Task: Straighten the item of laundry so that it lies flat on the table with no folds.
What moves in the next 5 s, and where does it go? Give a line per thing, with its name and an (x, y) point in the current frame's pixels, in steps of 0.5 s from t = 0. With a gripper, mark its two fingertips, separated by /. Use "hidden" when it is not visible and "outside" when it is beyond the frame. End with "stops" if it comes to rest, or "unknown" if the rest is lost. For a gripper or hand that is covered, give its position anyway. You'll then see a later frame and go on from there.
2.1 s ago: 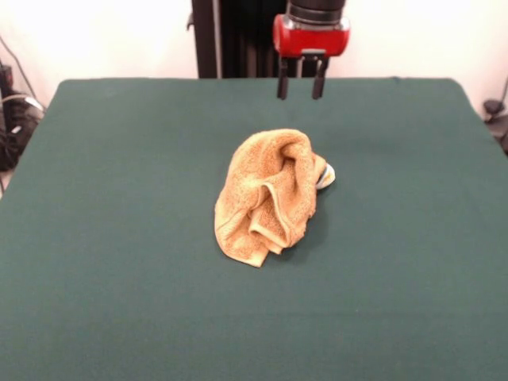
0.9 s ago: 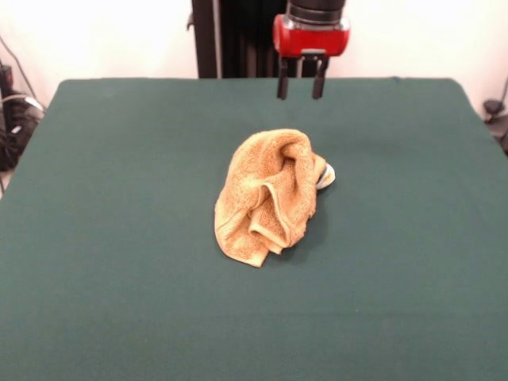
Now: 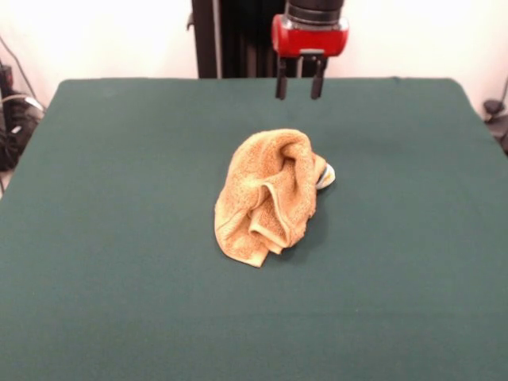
gripper: (315, 98)/(289, 99) (315, 98)/(289, 99) (315, 98)/(289, 99) (315, 98)/(289, 98) (312, 41)/(285, 39) outside (297, 22)/(270, 20) (315, 32)/(286, 29) (321, 27)/(289, 23) (283, 37)/(248, 31) (255, 75)/(219, 69)

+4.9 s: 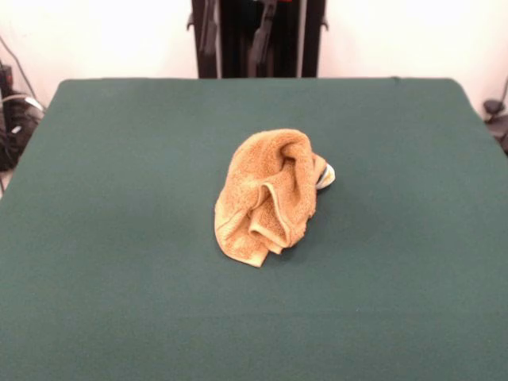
orange towel: (269, 195) (269, 195) (269, 195) (272, 197) (269, 196) (272, 196) (280, 196) (280, 197) (272, 198) (267, 198) (263, 198)
gripper: (256, 65)/(220, 59) (257, 104)/(224, 100) (262, 141)/(230, 138) (276, 164)/(244, 164) (288, 185)/(255, 188) (318, 185)/(284, 189) (346, 181)/(314, 186) (345, 183)/(313, 187) (308, 199)/(278, 201) (283, 206)/(252, 207) (253, 208)/(219, 209)

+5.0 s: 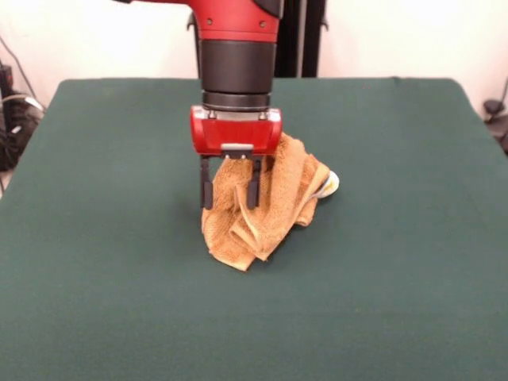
gripper: (253, 208)/(219, 209) (267, 206)/(232, 207) (285, 213)/(249, 216) (316, 212)/(281, 216) (328, 212)/(297, 217) (314, 206)/(283, 210) (301, 191)/(268, 194) (295, 186)/(262, 189) (291, 189)/(259, 192) (287, 199)/(257, 202) (267, 199)/(235, 202)

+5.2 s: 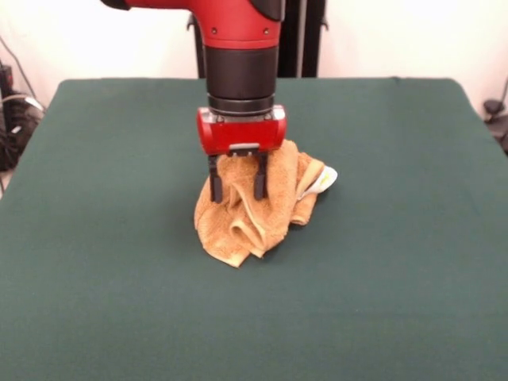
gripper: (259, 199)/(228, 201) (250, 201)/(218, 203) (251, 207)/(218, 210) (261, 211)/(227, 216) (278, 211)/(244, 217) (318, 215)/(286, 222) (318, 216)/(287, 223) (287, 204)/(256, 210) (280, 192)/(248, 198) (273, 187)/(240, 193) (272, 189)/(240, 194)

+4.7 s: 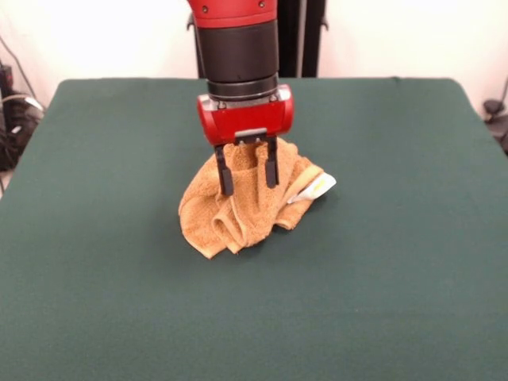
orange towel: (248, 196) (247, 196) (245, 195) (243, 193) (242, 191) (243, 191) (243, 191) (245, 176) (256, 158) (275, 100) (260, 31)
gripper: (273, 187)/(240, 193) (267, 189)/(235, 195) (259, 195)/(229, 201) (237, 196)/(206, 201) (231, 199)/(201, 204) (226, 208)/(226, 208) (227, 208)/(227, 208) (239, 162)/(239, 162) (286, 94)/(286, 94) (302, 25)/(302, 25) outside

